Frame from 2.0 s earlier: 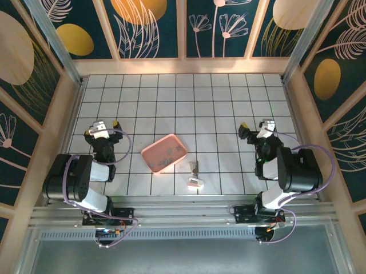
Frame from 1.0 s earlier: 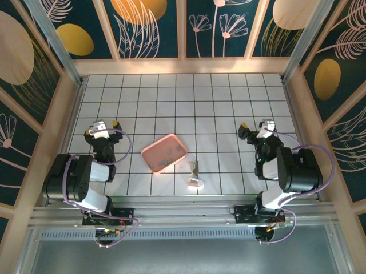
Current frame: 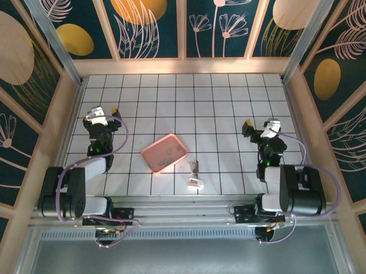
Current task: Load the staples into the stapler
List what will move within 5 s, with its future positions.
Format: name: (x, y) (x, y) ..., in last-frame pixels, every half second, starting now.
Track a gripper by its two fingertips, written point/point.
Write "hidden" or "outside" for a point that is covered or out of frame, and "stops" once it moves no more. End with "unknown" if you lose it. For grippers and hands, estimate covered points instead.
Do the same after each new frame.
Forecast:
beige stapler: (194, 168) (194, 168) (194, 168) (194, 168) (194, 168) (194, 168) hidden (186, 129) (173, 119) (169, 118) (168, 118)
robot's left gripper: (92, 115)/(112, 110) (110, 110)/(127, 110) (134, 126)/(148, 127) (134, 129)/(148, 130) (134, 130)/(148, 130) (135, 131)/(149, 131) (148, 117)/(160, 120) (157, 112)/(166, 118) (160, 115)/(168, 120) (162, 114)/(168, 118) (165, 116)/(167, 118)
robot's right gripper: (249, 120)/(269, 122) (227, 110)/(246, 110) (192, 148)/(207, 146) (187, 168)/(200, 167) (189, 169)/(199, 167) (191, 169)/(199, 168) (187, 148)/(193, 146) (183, 131)/(187, 126) (171, 122)/(175, 117) (165, 121)/(169, 116) (166, 121)/(169, 116)

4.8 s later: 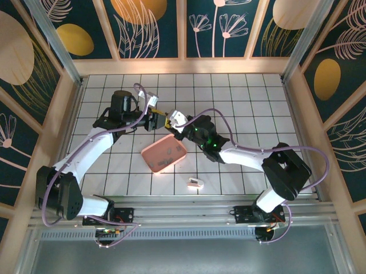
beige stapler: (168, 118) (168, 118) (166, 119) (165, 121) (163, 124) (161, 129) (163, 129) (166, 130) (167, 131) (167, 133) (167, 134)
robot's left gripper: (163, 115)/(168, 118) (165, 116)/(167, 117) (164, 117)/(166, 118) (162, 117)/(164, 118) (161, 125)/(163, 127) (161, 127)/(162, 130) (161, 128)/(162, 130) (162, 128)/(162, 131) (163, 129)/(163, 132) (165, 132)/(165, 134) (165, 133)/(166, 135)
robot's right gripper: (165, 121)/(169, 116) (165, 121)/(170, 115) (165, 123)/(171, 115) (170, 123)/(177, 114) (171, 120)/(178, 115) (166, 127)/(173, 124) (169, 125)/(176, 123) (179, 127)/(187, 126) (178, 133)/(185, 122) (169, 139)/(170, 125) (167, 140)/(167, 132)

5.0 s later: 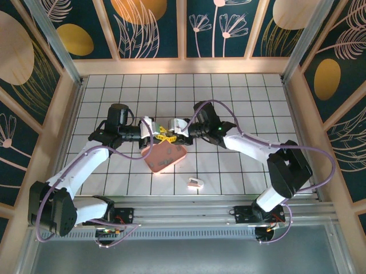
beige stapler: (167, 134) (182, 130) (196, 125) (203, 128) (205, 130) stops
pink stapler: (196, 184) (196, 184) (196, 184) (196, 184) (196, 184) (196, 184) (196, 184) (196, 184) (196, 184) (196, 182) (195, 173)
robot's left gripper: (165, 133)/(166, 135) (162, 123)/(166, 139) (153, 114)/(164, 124) (151, 113)/(162, 120) (150, 113)/(162, 121) (150, 113)/(162, 121) (152, 123)/(162, 133) (153, 127)/(162, 140) (154, 129)/(162, 142) (155, 130)/(163, 142) (155, 127)/(164, 137)
robot's right gripper: (167, 140)/(167, 133) (177, 136)/(178, 132) (192, 121)/(196, 120) (204, 125)/(208, 125) (203, 127)/(208, 128) (200, 125)/(210, 126) (184, 157)/(192, 150) (190, 185)/(193, 173) (193, 189)/(195, 176) (195, 189)/(196, 181) (193, 175)/(194, 169)

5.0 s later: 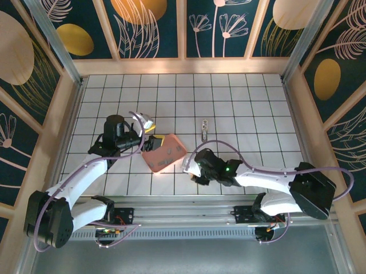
pink stapler: (195, 173) (174, 144) (171, 136) (170, 134) (169, 132) (168, 133) (167, 137) (165, 140) (166, 142) stops
robot's left gripper: (155, 127)/(164, 137) (159, 131)/(166, 137) (162, 133)/(168, 138) (164, 132)/(168, 135) (165, 131)/(167, 132) (165, 131)/(166, 132) (163, 136)/(164, 138) (163, 139)/(163, 142) (162, 139)/(162, 142) (163, 140)/(163, 144) (165, 142)/(165, 145)
robot's right gripper: (193, 176)/(195, 170) (174, 145)/(177, 140) (168, 137)/(172, 133) (166, 136)/(170, 131) (165, 135)/(170, 130) (167, 138)/(175, 130) (176, 137)/(183, 129) (168, 141)/(175, 136) (173, 139)/(180, 136) (184, 144)/(191, 139) (173, 147)/(176, 136)

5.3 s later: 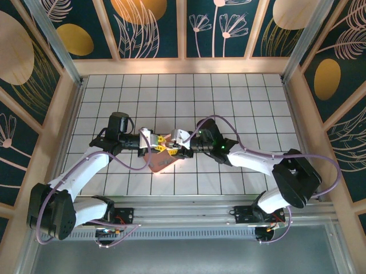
pink stapler: (167, 145) (167, 145) (190, 131) (218, 124) (219, 127) (219, 130) (219, 130) hidden hidden hidden (219, 130)
robot's left gripper: (165, 143)/(165, 146) (165, 143)/(165, 146) (160, 131)/(164, 147) (143, 118)/(158, 130) (141, 118)/(157, 128) (141, 119)/(157, 128) (140, 119)/(156, 127) (130, 120)/(149, 124) (124, 132)/(141, 127) (125, 134)/(142, 129) (125, 135)/(142, 129)
robot's right gripper: (169, 151)/(171, 140) (167, 149)/(168, 144) (184, 135)/(187, 131) (215, 121)/(219, 121) (218, 125)/(222, 126) (217, 128)/(222, 129) (213, 124)/(221, 125) (184, 129)/(191, 128) (166, 142)/(173, 144) (165, 146)/(170, 147) (167, 148)/(172, 149)

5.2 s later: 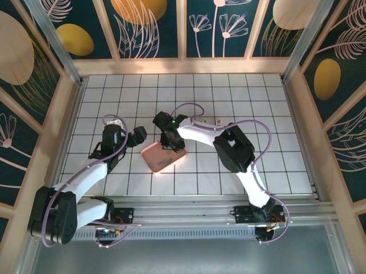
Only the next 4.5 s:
strip of staples: (169, 151) (169, 151) hidden hidden (205, 164) stops
robot's left gripper: (126, 136)/(142, 130) (125, 134)/(142, 129) (124, 121)/(143, 120) (134, 116)/(152, 124) (135, 120)/(152, 130) (136, 121)/(152, 130) (136, 121)/(152, 130) (143, 123)/(156, 134) (146, 124)/(158, 137) (145, 124)/(156, 138)
robot's right gripper: (167, 149)/(172, 149) (168, 149)/(171, 149) (171, 143)/(174, 144) (195, 150)/(198, 150) (203, 160)/(206, 161) (203, 161)/(208, 161) (202, 152)/(208, 152) (201, 155)/(208, 156) (200, 159)/(207, 159) (200, 160)/(206, 161)

